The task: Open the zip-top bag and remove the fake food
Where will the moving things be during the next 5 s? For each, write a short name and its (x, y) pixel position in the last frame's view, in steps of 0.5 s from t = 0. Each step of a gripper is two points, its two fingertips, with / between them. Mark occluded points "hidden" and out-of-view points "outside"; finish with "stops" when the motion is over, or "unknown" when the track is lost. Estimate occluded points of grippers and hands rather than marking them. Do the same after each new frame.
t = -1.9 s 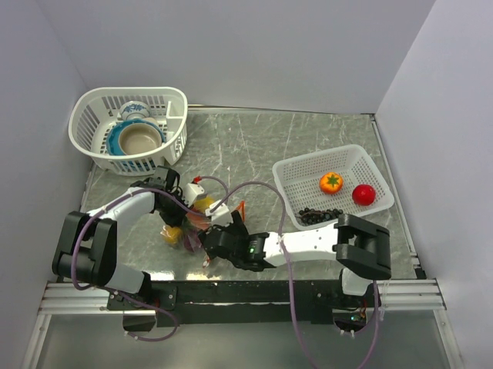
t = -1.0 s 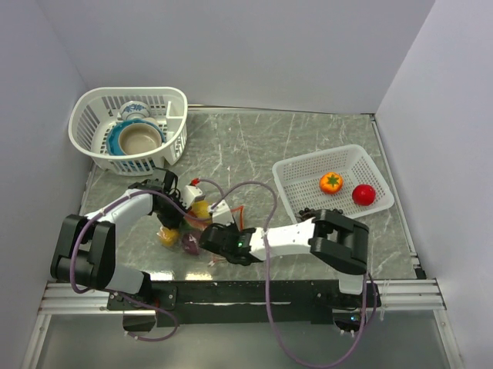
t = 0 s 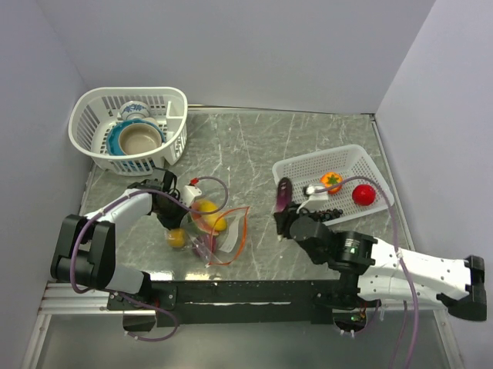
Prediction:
clear zip-top bag with orange seal: (208, 233) (211, 237) (207, 235) (206, 234) (200, 227) (195, 226) (194, 225) (199, 227) stops
purple eggplant: (283, 198) hidden (324, 187) (324, 187) (324, 187) (324, 187) (324, 187) (324, 187) (324, 187) (324, 187) (328, 187)
oblong yellow mango: (212, 215) (216, 213) (213, 214) (210, 211) (202, 209) (196, 210) (194, 211) (211, 216) (231, 216) (295, 188) (301, 190)
round purple onion: (204, 245) (203, 246) (202, 246) (200, 246) (197, 242) (189, 243) (189, 242) (192, 241) stops
watermelon slice: (203, 221) (203, 219) (201, 219) (200, 218) (194, 218) (189, 220) (187, 219) (191, 218) stops
small yellow-orange citrus fruit: (176, 238) (175, 233) (173, 237) (172, 238) (173, 237) (167, 237) stops
orange tomato with green stem: (331, 183) (334, 177) (341, 179) stops
robot's right gripper: (276, 213)/(286, 212) (292, 194)/(319, 199) (241, 231)/(254, 224) (214, 242)/(235, 226) (208, 224)/(229, 211) (195, 225)/(216, 210) (197, 220)/(205, 215) (217, 232)/(226, 227) (236, 235)/(245, 230) (299, 205)/(311, 207) (269, 206)/(297, 204)

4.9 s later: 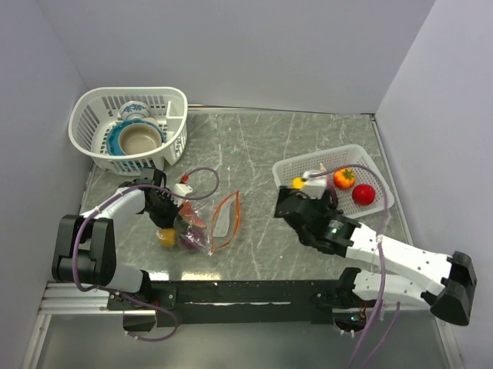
clear zip-top bag with orange seal: (199, 226) (199, 226) (198, 226) (197, 227) (195, 231) (187, 233) (190, 231) (196, 235) stops
round purple onion: (193, 238) (193, 238) (193, 238) (191, 239) (186, 242) hidden hidden hidden hidden hidden (299, 198)
robot's right gripper: (281, 201)/(309, 203) (241, 231)/(266, 220) (225, 235)/(248, 222) (216, 236)/(238, 221) (198, 247)/(217, 230) (175, 251)/(193, 232) (179, 243)/(199, 227) (203, 242)/(218, 229) (251, 198)/(270, 194) (290, 179)/(316, 185) (225, 221)/(247, 210)

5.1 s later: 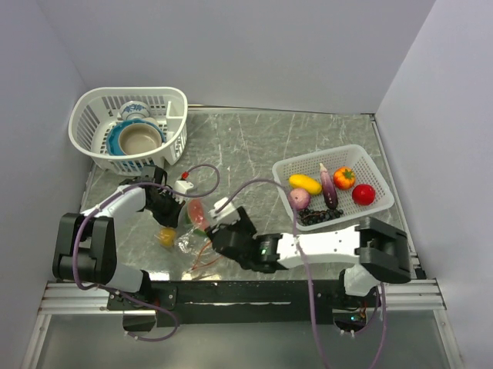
clear zip-top bag with orange seal: (197, 236) (196, 236) (197, 236) (198, 236) (196, 230) (193, 226) (196, 227) (198, 225) (204, 225) (207, 229) (208, 211)
watermelon slice: (198, 216) (198, 217) (198, 218) (198, 217) (194, 213) (193, 211) (198, 211) (219, 212) (302, 185) (332, 201) (338, 204)
small yellow-orange citrus fruit: (167, 237) (165, 234) (164, 233) (164, 233) (166, 233) (166, 231) (167, 231) (169, 231) (170, 231) (172, 235) (174, 202)
robot's left gripper: (177, 226)/(177, 226) (175, 225)/(175, 225) (175, 225)/(175, 225) (175, 224)/(175, 224) (176, 223)/(176, 223) (178, 222)/(178, 222) (179, 222)/(179, 222) (179, 221)/(179, 221) (179, 221)/(179, 221) (180, 224)/(180, 224) (186, 191)/(186, 191)
robot's right gripper: (219, 232)/(238, 219) (208, 238)/(227, 223) (204, 242)/(219, 231) (205, 248)/(219, 236) (198, 235)/(219, 219) (188, 234)/(207, 218) (204, 229)/(214, 222) (226, 229)/(236, 221) (299, 199)/(314, 203) (262, 211)/(289, 206) (241, 225)/(267, 216)

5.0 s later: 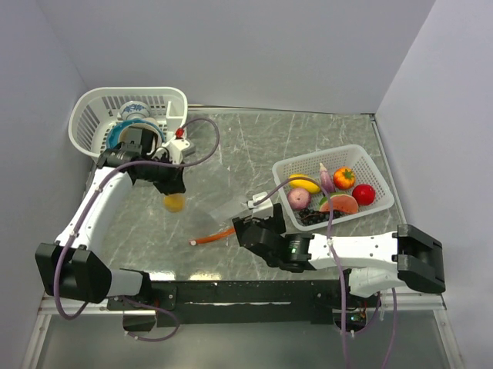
clear zip-top bag with orange seal: (208, 211) (211, 227) (215, 228) (213, 231) (211, 230) (209, 231) (206, 230) (202, 229) (205, 230) (207, 229) (221, 224)
small yellow-orange citrus fruit: (174, 201) (178, 219) (212, 233) (234, 229) (213, 228) (209, 230) (209, 231) hidden (217, 224) (261, 203) (317, 193)
robot's left gripper: (186, 191)/(186, 191) (189, 203)/(189, 203) (197, 200)/(197, 200) (179, 221)/(179, 221) (177, 221)/(177, 221) (177, 223)/(177, 223) (177, 223)/(177, 223) (177, 223)/(177, 223) (176, 223)/(176, 223) (174, 222)/(174, 222) (184, 204)/(184, 205)
robot's right gripper: (241, 224)/(267, 215) (238, 229)/(263, 219) (237, 232)/(262, 222) (240, 237)/(264, 227) (234, 246)/(257, 233) (214, 246)/(236, 231) (202, 247)/(222, 230) (195, 240)/(214, 226) (209, 231)/(222, 221) (257, 205)/(272, 197) (312, 183)/(337, 190)

